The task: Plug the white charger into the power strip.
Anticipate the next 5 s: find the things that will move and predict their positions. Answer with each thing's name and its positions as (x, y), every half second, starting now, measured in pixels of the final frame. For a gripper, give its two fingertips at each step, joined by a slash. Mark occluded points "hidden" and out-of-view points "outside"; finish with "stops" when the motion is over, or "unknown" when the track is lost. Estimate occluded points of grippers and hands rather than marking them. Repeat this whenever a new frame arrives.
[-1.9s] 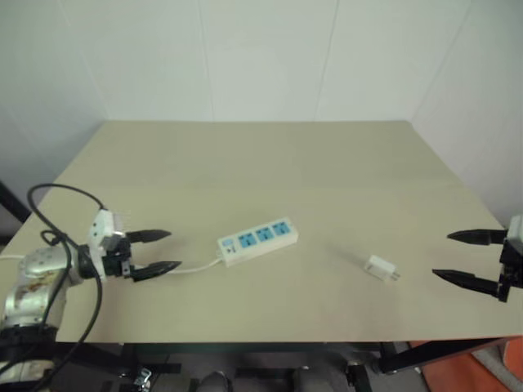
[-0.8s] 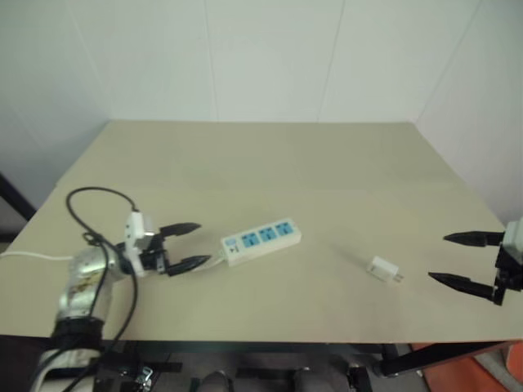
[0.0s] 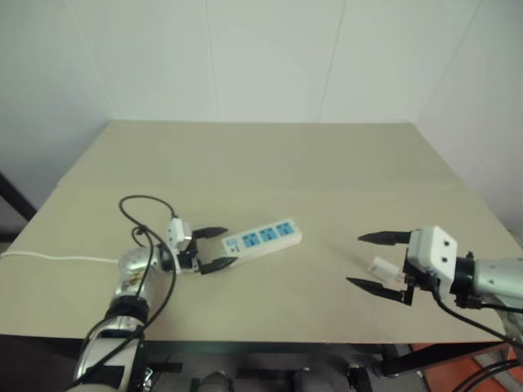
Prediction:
white power strip with blue sockets: (262, 242) (264, 243) (264, 243) (267, 246) (273, 255) (278, 262) (280, 265) (280, 265) (281, 268) (282, 273) (283, 278)
white charger: (386, 269) (387, 271) (387, 271) (387, 271) (389, 272) (391, 273) (393, 273) (394, 273) (359, 261) (314, 245) (269, 230)
left gripper: (229, 229)/(238, 258) (233, 233)/(243, 261) (235, 234)/(244, 258) (237, 236)/(245, 261) (242, 243)/(248, 269) (247, 248)/(251, 276) (249, 250)/(253, 279) (249, 251)/(253, 279) (249, 254)/(253, 283) (249, 258)/(253, 287) (250, 261)/(253, 291)
right gripper: (357, 238)/(346, 278) (357, 238)/(345, 278) (356, 240)/(344, 279) (372, 234)/(360, 270) (387, 229)/(375, 262) (381, 239)/(370, 269) (381, 247)/(370, 272) (384, 255)/(375, 271) (351, 246)/(343, 259) (309, 231)/(303, 244) (268, 216)/(262, 229)

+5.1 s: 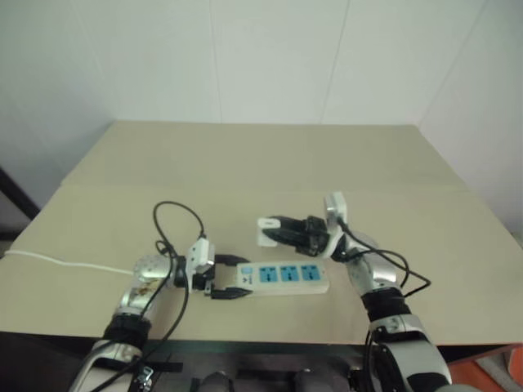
white power strip with blue sockets: (283, 278) (281, 279) (279, 280) stops
white charger: (268, 232) (267, 241) (266, 251) (265, 257) (263, 261) (261, 265) stops
left gripper: (250, 261)/(253, 291) (248, 263)/(252, 292) (247, 264)/(250, 294) (246, 265)/(249, 295) (246, 266)/(249, 296) (245, 266)/(248, 296) (245, 267)/(248, 296) (244, 268)/(248, 297) (243, 269)/(247, 297) (244, 269)/(248, 298) (234, 266)/(236, 299)
right gripper: (267, 218)/(261, 231) (266, 228)/(260, 241) (264, 237)/(259, 250) (263, 244)/(258, 257) (260, 249)/(257, 263) (257, 254)/(255, 269) (257, 254)/(255, 269) (258, 256)/(256, 270) (257, 256)/(255, 270) (266, 245)/(264, 272) (275, 244)/(273, 275)

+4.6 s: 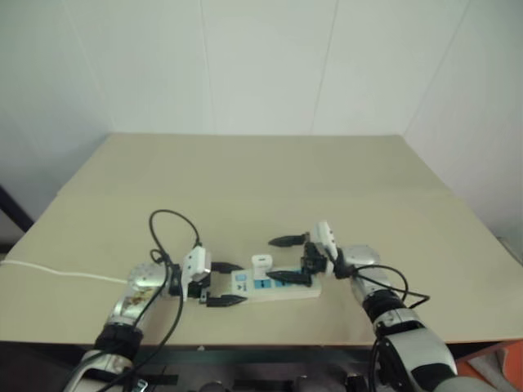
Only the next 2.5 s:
left gripper: (244, 269)/(248, 298) (232, 266)/(233, 300) (219, 263)/(218, 301) (161, 246)/(162, 284) (155, 247)/(156, 282) (164, 249)/(166, 284)
right gripper: (267, 243)/(265, 274) (277, 244)/(275, 276) (286, 245)/(286, 278) (326, 239)/(328, 275) (351, 222)/(355, 259) (358, 225)/(362, 262)

